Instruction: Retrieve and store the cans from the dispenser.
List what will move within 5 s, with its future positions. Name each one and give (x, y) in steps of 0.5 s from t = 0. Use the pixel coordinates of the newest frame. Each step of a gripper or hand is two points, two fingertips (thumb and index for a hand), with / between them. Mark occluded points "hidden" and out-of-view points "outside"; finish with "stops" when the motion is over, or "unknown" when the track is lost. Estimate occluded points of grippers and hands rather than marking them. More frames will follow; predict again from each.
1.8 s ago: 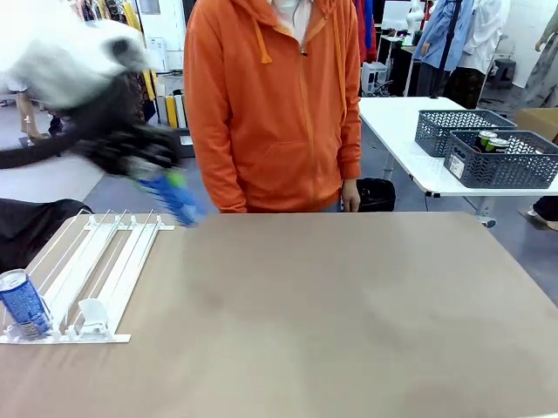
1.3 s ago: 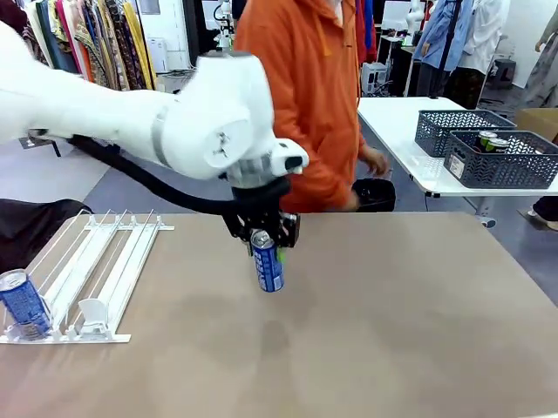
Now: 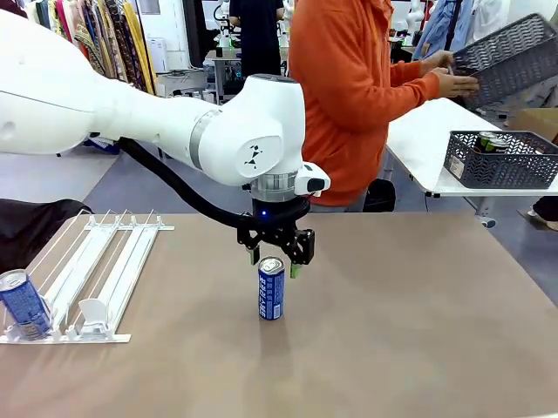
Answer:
blue drink can: (271, 288) (271, 288) (271, 288) (271, 288) (271, 288) (271, 288) (271, 288) (271, 288) (282, 279) (310, 255) (433, 226)
dark gray plastic basket: (505, 62) (481, 167) (453, 240) (444, 265) stops
hand on the left: (471, 78)/(479, 86) (417, 128)/(416, 153) (385, 171)/(378, 203) (375, 190)/(369, 222) (304, 205)/(297, 223) (258, 219)/(250, 230) (256, 218)/(247, 230) (268, 220)/(251, 236) (286, 221)/(266, 239) (314, 221)/(300, 239) (448, 206)/(445, 224)
hand on the right: (450, 66)/(457, 64) (449, 129)/(464, 130) (442, 182)/(461, 184) (442, 202)/(458, 206) (372, 205)/(381, 210) (335, 215)/(342, 223) (338, 217)/(345, 227) (344, 212)/(351, 219) (352, 210)/(359, 215) (362, 210)/(369, 215) (367, 206)/(375, 212)
robot's left gripper: (293, 277)/(259, 264) (297, 263)/(257, 250) (241, 176)/(202, 183) outside outside outside outside outside (9, 256)/outside (16, 247)/outside (34, 254)/outside

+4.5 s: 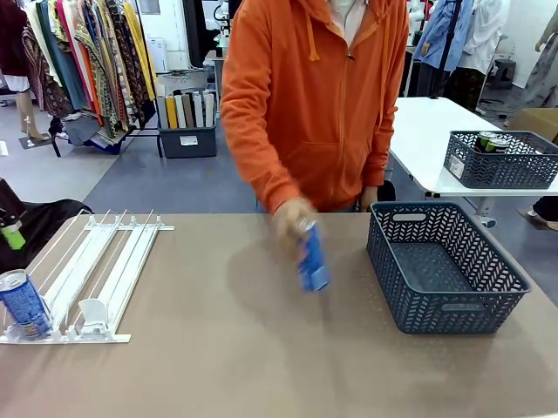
blue drink can: (310, 255) (433, 226) (433, 243) stops
blue drink can: (24, 304) (24, 304) (24, 304) (24, 304) (24, 304) (24, 303) (24, 302) (19, 293) (4, 272) (1, 251) (0, 248)
hand on the left: (314, 221)/(300, 239) (448, 206)/(445, 224) (450, 225)/(440, 243) (332, 197)/(323, 203) (247, 215)/(239, 227) (232, 222)/(225, 237) (232, 223)/(225, 237) (238, 224)/(231, 238) (257, 226)/(249, 239) (272, 228)/(264, 241) (271, 225)/(263, 240)
hand on the right: (362, 210)/(369, 215) (367, 206)/(375, 212) (365, 207)/(372, 213) (353, 210)/(360, 216) (337, 212)/(344, 220) (335, 213)/(342, 222) (337, 213)/(344, 222) (343, 214)/(351, 224) (357, 215)/(364, 226) (378, 221)/(385, 231) (381, 222)/(387, 233)
robot's left gripper: (16, 247)/outside (34, 254)/outside (32, 280)/outside (43, 296)/outside (41, 299)/outside (33, 303)/(3, 307) (33, 302)/(4, 306) (31, 297)/(2, 300) (0, 263)/outside outside outside

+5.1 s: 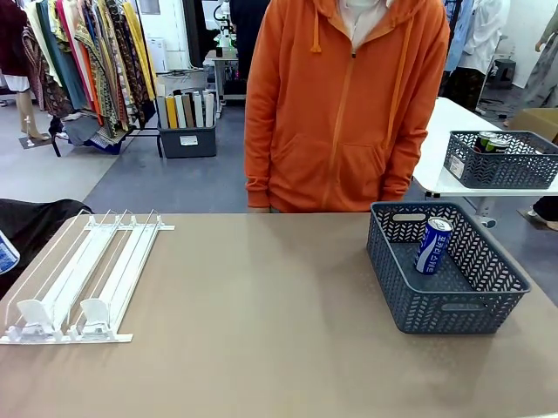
blue drink can: (0, 248) (105, 226) (237, 257) (269, 275) (269, 275) (269, 274) (288, 260) (352, 235) (403, 231) (400, 237) (400, 237)
hand on the left: (270, 225)/(262, 239) (264, 226)/(256, 240) (259, 228)/(252, 240) (258, 224)/(251, 237) (271, 212)/(264, 223) (284, 199)/(277, 209) (300, 218)/(279, 232) (360, 210)/(348, 227) (406, 201)/(400, 215) (355, 188)/(350, 199) (261, 211)/(254, 220)
hand on the right: (380, 222)/(387, 233) (366, 220)/(373, 230) (355, 217)/(362, 229) (356, 217)/(363, 229) (359, 217)/(366, 229) (362, 218)/(369, 229) (361, 217)/(368, 228) (362, 214)/(369, 223) (361, 212)/(368, 221) (354, 213)/(361, 223) (340, 215)/(347, 225)
robot's left gripper: outside (121, 223)/(96, 220) (249, 267)/(229, 258) (273, 284)/(255, 273) (276, 279)/(251, 264) (244, 237)/(208, 228) (95, 180)/(71, 197) outside (1, 169)/(5, 211) outside outside

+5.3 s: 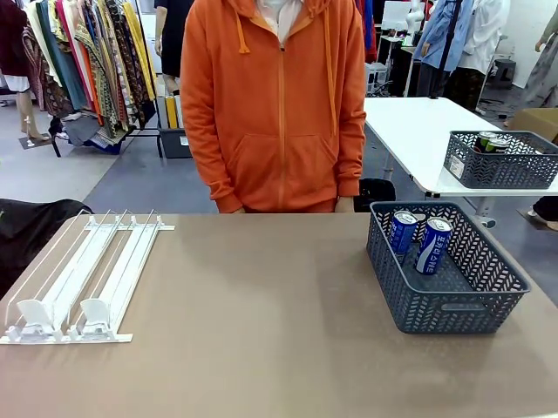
blue drink can: (433, 246) (433, 246) (433, 246) (430, 224) (422, 171) (429, 128) (438, 100) (443, 116) (449, 132) stops
blue drink can: (400, 237) (400, 237) (400, 237) (398, 218) (393, 170) (413, 131) (435, 106) (441, 121) (447, 137) stops
dark gray plastic basket: (446, 266) (446, 266) (446, 266) (444, 243) (440, 186) (447, 137) (456, 102) (460, 118) (464, 133) stops
hand on the left: (247, 219)/(240, 232) (253, 212)/(245, 224) (333, 209)/(322, 234) (381, 194)/(372, 223) (383, 161)/(380, 179) (416, 128)/(415, 140) (445, 106)/(442, 116) (422, 134)/(416, 145) (399, 163)/(390, 174) (268, 219)/(260, 232) (246, 225)/(238, 238)
hand on the right: (336, 215)/(343, 226) (344, 210)/(352, 217) (414, 208)/(426, 215) (444, 189)/(459, 193) (416, 145)/(430, 141) (407, 110)/(418, 106) (403, 88)/(411, 87) (397, 116)/(407, 117) (392, 144)/(402, 147) (370, 206)/(376, 212) (344, 211)/(351, 218)

